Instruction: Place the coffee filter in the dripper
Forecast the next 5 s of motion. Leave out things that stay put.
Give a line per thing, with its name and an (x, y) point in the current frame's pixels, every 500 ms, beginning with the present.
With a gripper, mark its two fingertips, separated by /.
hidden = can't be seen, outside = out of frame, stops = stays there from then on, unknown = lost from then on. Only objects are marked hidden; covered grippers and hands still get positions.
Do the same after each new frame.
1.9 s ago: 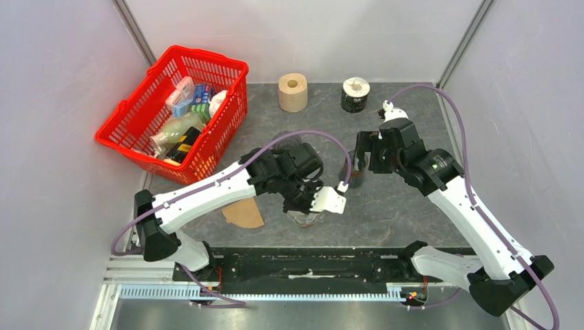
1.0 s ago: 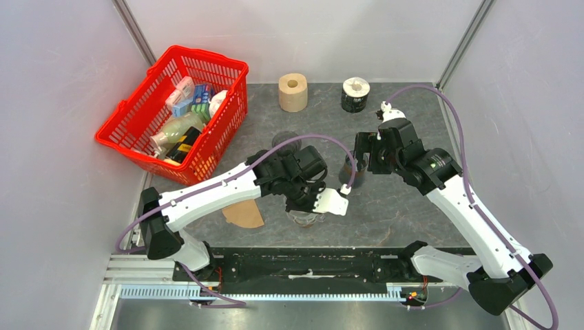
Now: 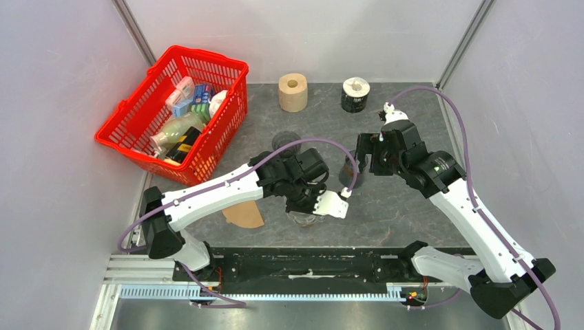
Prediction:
robot's left gripper: (308, 210)/(308, 211) (309, 207)/(307, 214) (310, 205)/(306, 215) (309, 208)/(307, 212) (308, 210)/(308, 210) (310, 205)/(310, 205) (312, 182)/(311, 185) (261, 83)/(290, 92) (241, 128)/(266, 122) (250, 146)/(271, 138) (263, 147)/(280, 141)
robot's right gripper: (353, 163)/(381, 163) (353, 163)/(381, 163) (353, 163)/(381, 163) (353, 163)/(381, 163) (353, 163)/(381, 163) (353, 163)/(381, 163) (354, 163)/(382, 163) (373, 152)/(403, 157) (369, 142)/(397, 149) (358, 139)/(385, 145) (348, 136)/(374, 140)

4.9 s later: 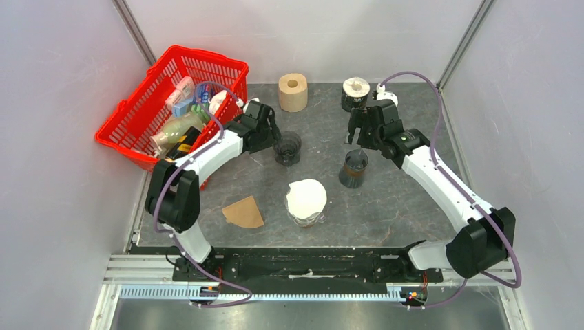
dark translucent dripper: (287, 148) (287, 148) (289, 141) (308, 131) (344, 133) (356, 145) (360, 149) stops
robot's left gripper: (262, 147)/(279, 141) (273, 144)/(276, 143) (278, 135)/(278, 135) (290, 117)/(290, 117) (338, 119)/(338, 119) (347, 138)/(347, 138) (350, 141)/(350, 141) (345, 141)/(357, 142) (338, 123)/(359, 127) (259, 132)/(285, 131) (227, 194)/(251, 188)
robot's right gripper: (348, 136)/(374, 140) (351, 135)/(377, 140) (374, 138)/(400, 147) (392, 144)/(418, 156) (403, 148)/(429, 162) (405, 150)/(431, 164) (405, 150)/(432, 164) (405, 151)/(432, 165) (404, 150)/(431, 164) (369, 120)/(395, 127) (313, 130)/(339, 126)

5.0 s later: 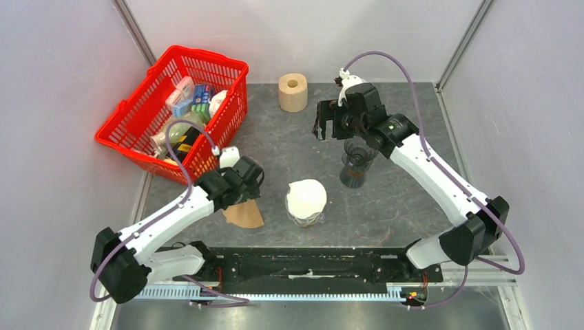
brown paper coffee filter: (244, 213) (244, 213) (249, 208) (259, 203) (258, 206) (262, 205) (265, 198) (269, 165) (289, 142) (300, 143) (310, 143)
robot's left gripper: (227, 197)/(251, 191) (244, 210)/(261, 205) (249, 204)/(259, 200) (257, 199)/(259, 199) (243, 209)/(264, 203) (247, 210)/(269, 205) (257, 205)/(263, 204) (261, 165)/(264, 164) (295, 141)/(298, 142) (308, 147)/(310, 149) (311, 146)/(312, 148)
robot's right gripper: (314, 130)/(339, 127) (322, 137)/(348, 134) (324, 136)/(350, 133) (327, 137)/(354, 135) (330, 137)/(358, 135) (332, 140)/(359, 137) (333, 139)/(361, 137) (331, 138)/(357, 136) (311, 146)/(328, 135) (306, 147)/(318, 135) (305, 145)/(314, 136)

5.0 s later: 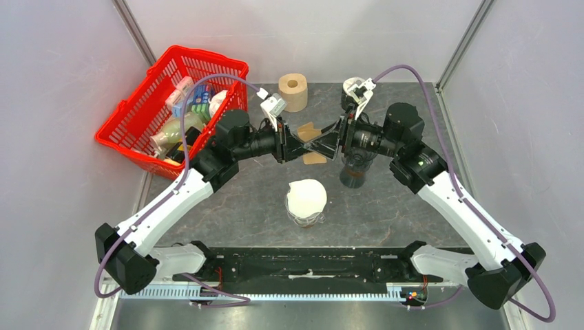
robot's left gripper: (311, 146)/(313, 148) (313, 150)/(315, 152) (314, 152)/(316, 155) (287, 128)/(303, 139) (280, 132)/(296, 140) (288, 127)/(299, 136) (289, 127)/(299, 136) (291, 128)/(300, 138) (292, 130)/(300, 140) stops
robot's right gripper: (305, 144)/(313, 136) (306, 147)/(311, 142) (310, 143)/(310, 143) (326, 135)/(326, 135) (326, 138)/(326, 138) (324, 142)/(324, 142) (323, 143)/(323, 143) (323, 143)/(323, 143) (325, 138)/(325, 138) stops

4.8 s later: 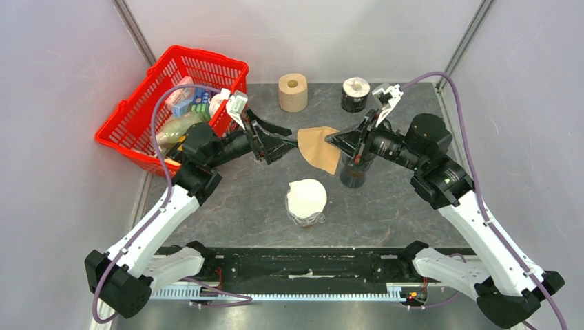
robot's left gripper: (292, 131)/(299, 141) (295, 132)/(301, 142) (298, 131)/(305, 139) (274, 131)/(288, 135) (283, 129)/(295, 135) (290, 125)/(300, 130) (292, 125)/(302, 131) (296, 126)/(303, 134) (297, 127)/(303, 136) (298, 128)/(304, 137) (302, 129)/(307, 136)

